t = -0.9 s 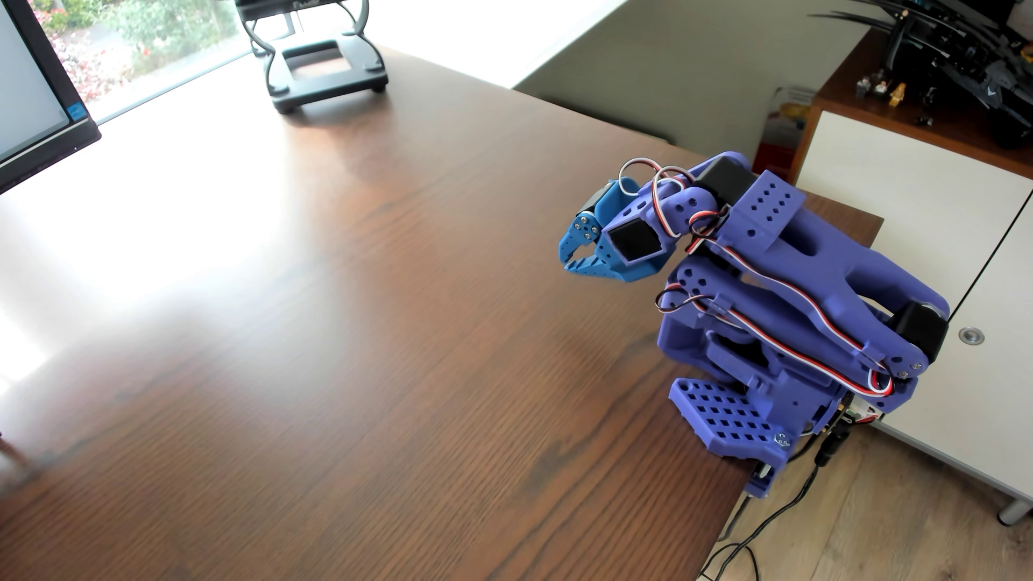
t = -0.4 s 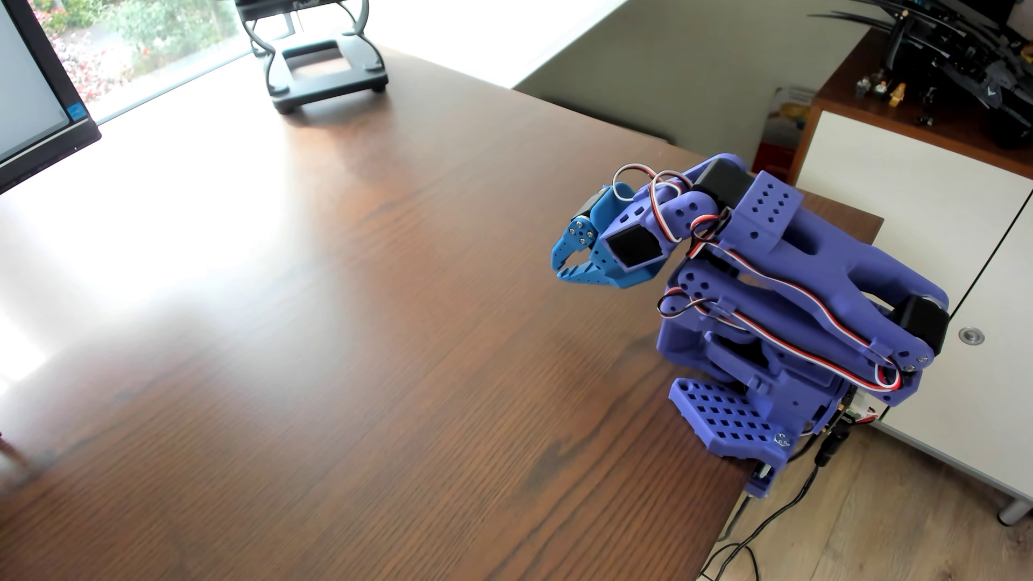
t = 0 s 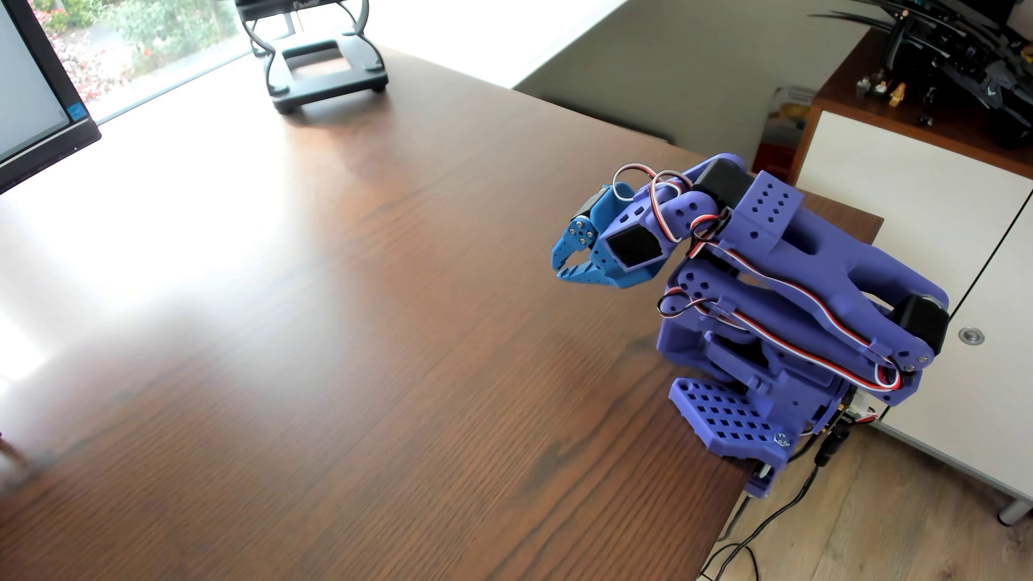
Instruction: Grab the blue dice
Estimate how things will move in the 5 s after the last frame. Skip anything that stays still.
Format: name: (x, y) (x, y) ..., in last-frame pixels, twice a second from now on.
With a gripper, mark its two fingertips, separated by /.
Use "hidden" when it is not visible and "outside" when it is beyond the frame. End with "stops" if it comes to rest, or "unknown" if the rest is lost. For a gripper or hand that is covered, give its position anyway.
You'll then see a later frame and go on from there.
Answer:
blue dice: hidden (644, 218) (644, 218) (644, 218) (644, 218) (644, 218) (652, 222) (611, 186) (547, 137) (503, 113) (487, 121)
blue robot gripper: (554, 270)/(558, 278) (557, 195)/(558, 203) (609, 166)/(613, 173) (646, 187)/(656, 195) (631, 200)/(665, 219) (622, 210)/(665, 235) (634, 222)/(664, 238) (598, 187)/(617, 200) (534, 137)/(552, 155) (488, 112)/(506, 133) (471, 116)/(492, 139)

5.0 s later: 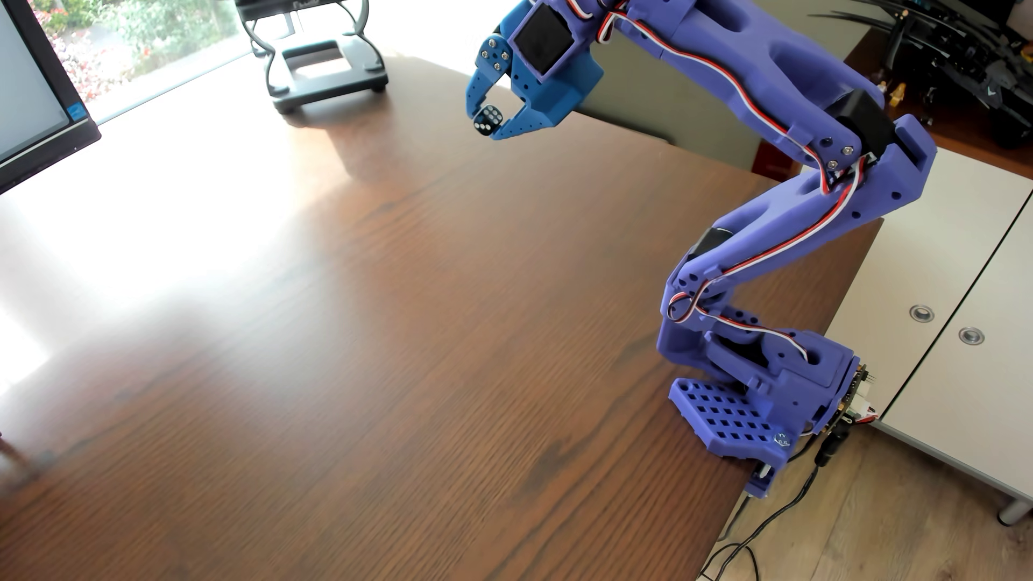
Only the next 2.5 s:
blue dice: (487, 121) (455, 303) (492, 363) stops
blue robot gripper: (471, 116)/(492, 139) (428, 58)/(492, 132) (454, 89)/(500, 140) (488, 145)/(519, 181) (522, 201)/(537, 221) (549, 245)/(552, 253)

